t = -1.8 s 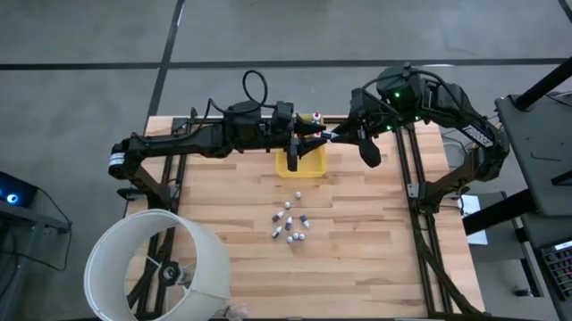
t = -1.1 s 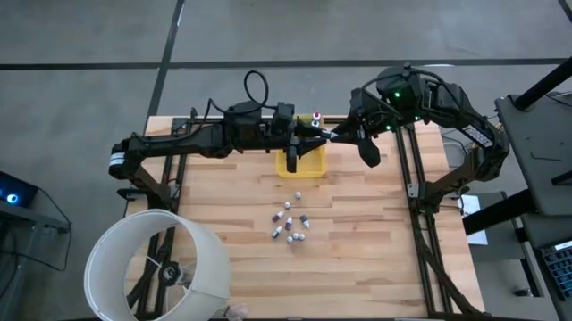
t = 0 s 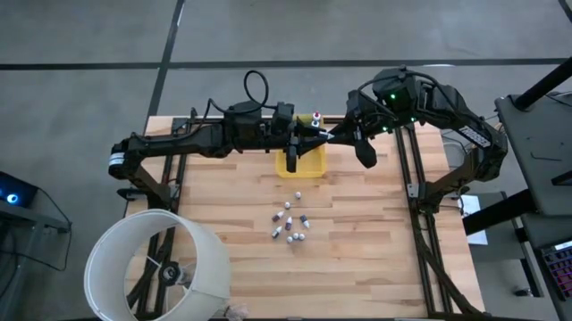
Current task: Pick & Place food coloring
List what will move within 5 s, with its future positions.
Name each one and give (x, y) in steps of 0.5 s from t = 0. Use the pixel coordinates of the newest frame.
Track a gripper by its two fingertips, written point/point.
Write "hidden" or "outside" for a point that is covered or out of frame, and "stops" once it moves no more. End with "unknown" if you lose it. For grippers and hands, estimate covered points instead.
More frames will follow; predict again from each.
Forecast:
small food coloring bottle with white cap: (325, 136) (325, 136) (325, 136) (327, 125) (326, 114) (325, 105) (324, 101) (323, 100) (323, 100) (323, 101) (324, 114)
robot's left gripper: (327, 134)/(328, 140) (327, 136)/(327, 139) (326, 137)/(327, 140) (326, 130)/(326, 133) (324, 111)/(324, 112) (322, 102)/(322, 103) (321, 98)/(321, 99) (321, 97)/(321, 98) (321, 98)/(321, 99) (322, 100)/(321, 101) (316, 102)/(316, 109)
robot's right gripper: (328, 140)/(328, 136) (328, 140)/(328, 136) (328, 142)/(328, 133) (340, 133)/(339, 120) (340, 122)/(340, 108) (332, 110)/(333, 95) (328, 107)/(329, 92) (324, 110)/(325, 96) (324, 105)/(324, 99) (324, 104)/(325, 100) (328, 116)/(328, 113)

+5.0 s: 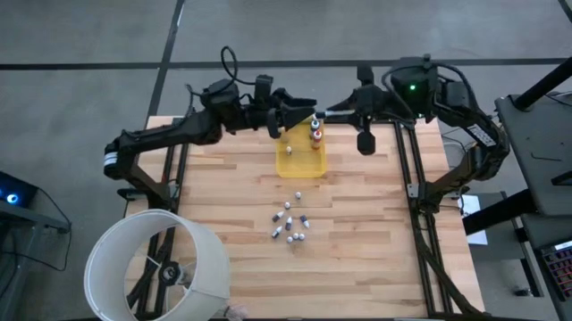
small food coloring bottle with white cap: (324, 114) (315, 139) hidden hidden hidden hidden hidden hidden hidden hidden hidden
robot's left gripper: (316, 102)/(316, 109) (289, 105)/(293, 114) (288, 111)/(293, 120) stops
robot's right gripper: (328, 116)/(328, 113) (318, 139)/(318, 136) (308, 142)/(308, 140) (313, 155)/(314, 153) (318, 160)/(319, 158) (320, 162)/(321, 161) (317, 162)/(318, 161) (317, 162)/(317, 160) (316, 165)/(317, 163) (319, 170)/(319, 168) (319, 171)/(319, 168)

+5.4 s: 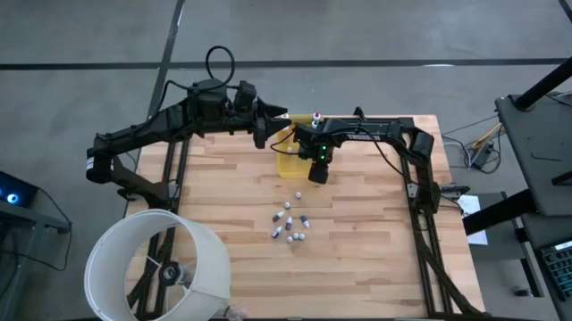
robot's left gripper: (287, 111)/(292, 121) (287, 112)/(292, 121) (286, 113)/(291, 123) (284, 125)/(289, 136) (291, 137)/(295, 148) (287, 134)/(291, 146) (272, 133)/(275, 145) (260, 144)/(262, 156) (255, 144)/(258, 155) stops
robot's right gripper: (318, 171)/(319, 167) (318, 170)/(319, 166) (314, 169)/(315, 165) (319, 193)/(319, 190) (317, 202)/(317, 196) (308, 200)/(306, 192) (303, 195)/(301, 186) (302, 197)/(300, 189) stops

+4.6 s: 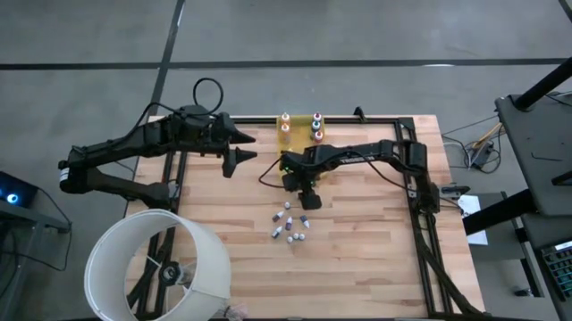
robot's right gripper: (299, 199)/(296, 192) (299, 200)/(297, 192) (299, 199)/(297, 191) (298, 200)/(296, 194) (297, 197)/(297, 195) (300, 181)/(300, 179) (312, 144)/(312, 142) (316, 150)/(317, 149) stops

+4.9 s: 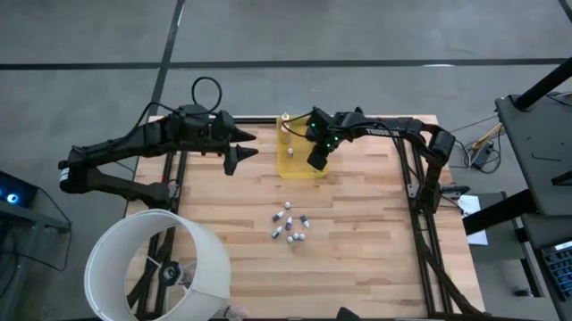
robot's left gripper: (256, 139)/(259, 150) (256, 139)/(259, 150) (256, 139)/(259, 150) (256, 139)/(259, 150) (256, 139)/(259, 150) (256, 139)/(259, 150) (256, 139)/(259, 150) (264, 153)/(266, 164) (277, 170)/(277, 183) (285, 182)/(284, 194) (289, 193)/(287, 204)
robot's right gripper: (315, 154)/(316, 152) (317, 156)/(318, 154) (317, 159)/(318, 157) (317, 160)/(318, 157) (316, 161)/(320, 156) (314, 154)/(318, 148) (315, 175)/(315, 169) (314, 203)/(314, 197) (321, 195)/(321, 189) (354, 173)/(353, 168) (376, 158)/(375, 153)

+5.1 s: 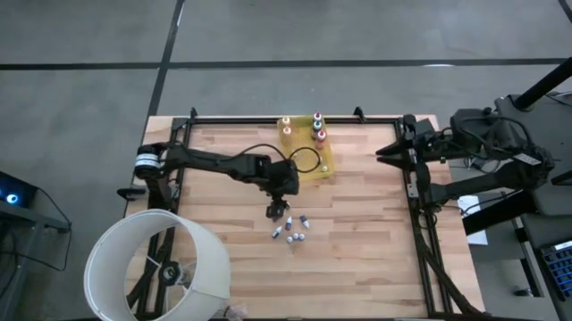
robot's left gripper: (290, 194)/(289, 206) (288, 197)/(287, 208) (289, 198)/(288, 209) (288, 199)/(288, 208) (288, 201)/(288, 207) (293, 200)/(293, 202) (298, 169)/(298, 172) (288, 147)/(289, 149) stops
robot's right gripper: (376, 159)/(375, 154) (370, 159)/(370, 155) (369, 159)/(368, 155) (368, 159)/(368, 155) (368, 159)/(368, 155) (368, 159)/(368, 155) (365, 160)/(365, 157) stops

